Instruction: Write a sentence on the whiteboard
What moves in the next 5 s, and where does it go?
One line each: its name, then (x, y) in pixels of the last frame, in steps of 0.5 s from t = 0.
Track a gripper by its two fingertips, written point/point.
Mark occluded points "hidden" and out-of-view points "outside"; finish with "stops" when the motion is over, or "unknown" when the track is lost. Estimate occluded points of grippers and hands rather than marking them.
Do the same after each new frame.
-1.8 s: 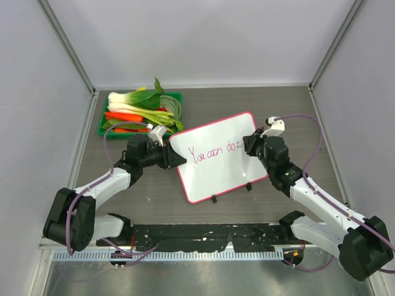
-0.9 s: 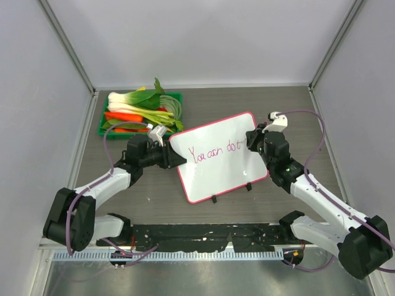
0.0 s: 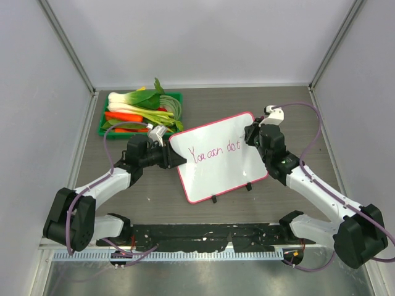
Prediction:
robot's right gripper: (247, 128)/(250, 128) (247, 131)/(250, 132) (247, 136)/(250, 137) (247, 134)/(250, 135) (249, 132)/(252, 132) (250, 133)/(253, 134) (250, 136)/(252, 136) (253, 135)/(255, 135) (251, 131)/(254, 131) (251, 131)/(254, 131) (252, 136)/(255, 137)

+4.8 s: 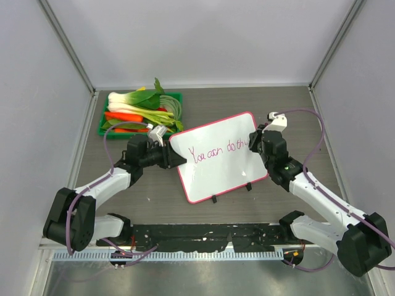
white marker with magenta cap: (256, 133) (256, 133) (254, 128) (256, 127) (257, 128) (259, 129) (258, 131) (259, 132) (259, 134) (261, 135) (265, 135)
robot's right gripper: (252, 135)/(255, 135) (252, 134)/(255, 134) (250, 128)/(253, 129) (252, 127)/(255, 127) (255, 129)/(258, 129) (254, 129)/(257, 130) (254, 132)/(256, 132) (256, 134)/(259, 135) (253, 136)/(256, 137) (256, 135)/(259, 136) (260, 137)/(263, 138)

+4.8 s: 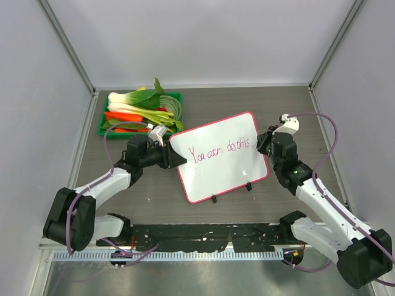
white marker with magenta cap: (265, 135) (264, 135) (267, 135) (267, 136) (262, 145) (256, 161) (251, 184) (249, 195) (249, 205) (249, 211) (249, 211)
robot's left gripper: (182, 159)/(185, 160) (182, 159)/(185, 160) (182, 159)/(185, 160) (181, 159)/(184, 160) (168, 159)/(182, 162) (156, 157)/(173, 161) (156, 159)/(173, 162) (156, 159)/(173, 162) (154, 157)/(172, 161) stops
robot's right gripper: (260, 136)/(262, 137) (259, 137)/(262, 138) (263, 135)/(265, 136) (261, 136)/(263, 136) (257, 143)/(260, 144) (249, 160)/(251, 161) (242, 187)/(244, 188) (241, 196)/(243, 198) (238, 192)/(246, 201) (235, 182)/(245, 193) (233, 167)/(246, 176)

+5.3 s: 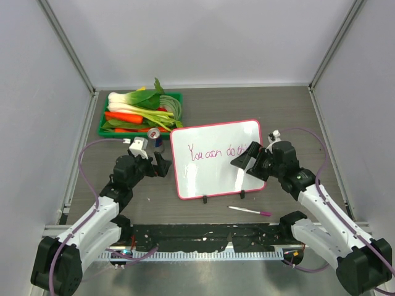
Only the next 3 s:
robot's left gripper: (152, 158)/(170, 160) (152, 158)/(170, 160) (152, 158)/(170, 161) (149, 158)/(168, 159) (146, 160)/(165, 159) (138, 152)/(157, 150) (136, 147)/(155, 145)
robot's right gripper: (232, 162)/(247, 171) (234, 155)/(250, 162) (239, 151)/(257, 157) (243, 150)/(261, 157) (246, 149)/(265, 155) (248, 145)/(267, 150) (261, 144)/(282, 148)

